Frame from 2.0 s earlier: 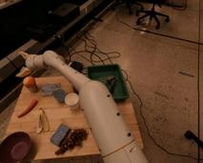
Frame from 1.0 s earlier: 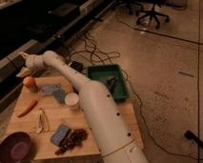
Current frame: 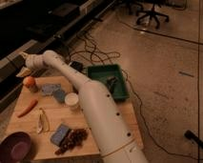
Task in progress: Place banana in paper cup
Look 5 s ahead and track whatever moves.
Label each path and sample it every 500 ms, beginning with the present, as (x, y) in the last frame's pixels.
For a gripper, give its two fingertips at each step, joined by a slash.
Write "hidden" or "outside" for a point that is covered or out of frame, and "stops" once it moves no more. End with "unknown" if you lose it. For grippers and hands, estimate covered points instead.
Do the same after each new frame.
robot's right gripper: (16, 75)/(18, 55) (15, 83)/(17, 62) (22, 87)/(24, 65) (22, 80)/(20, 56) (22, 79)/(19, 55) (23, 81)/(18, 59) (24, 82)/(18, 61) (23, 90)/(18, 71) (22, 108)/(19, 88) (33, 116)/(36, 96) (33, 116)/(36, 97)

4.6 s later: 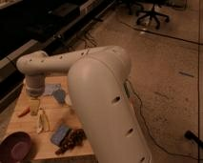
yellow banana peel: (43, 122) (43, 122) (43, 122) (43, 122) (43, 122) (42, 124) (40, 126) (39, 128) stops
robot's right gripper: (33, 116)/(35, 97) (33, 116)/(36, 97) (35, 121)/(40, 103) (38, 124)/(43, 107) (39, 127)/(44, 110) (38, 125)/(41, 115) (35, 122)/(35, 121) (33, 123)/(35, 117) (28, 127)/(34, 112) (26, 131)/(36, 113) (26, 132)/(36, 114)

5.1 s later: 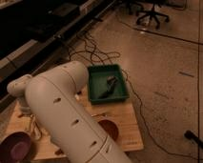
yellow banana peel: (38, 128) (38, 128) (40, 127) (42, 117) (45, 106) (49, 100) (57, 103) (66, 105) (69, 102) (70, 101) (70, 100)
robot's right gripper: (26, 132)/(36, 115) (29, 130)/(35, 119) (31, 125)/(32, 123) (34, 115)/(34, 114) (42, 101)/(42, 100) (45, 96)/(45, 95) (51, 98)/(51, 96) (64, 103)/(64, 101) (67, 98)/(68, 96) (68, 97)/(69, 95) (68, 96)/(69, 95)

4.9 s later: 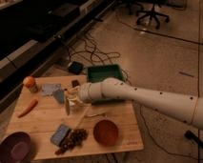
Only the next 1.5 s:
yellow banana peel: (70, 101) (70, 95) (72, 90) (72, 89)
robot's right gripper: (68, 97)/(69, 95) (69, 90)/(70, 89) (70, 86)/(71, 85) (70, 85)/(70, 84)

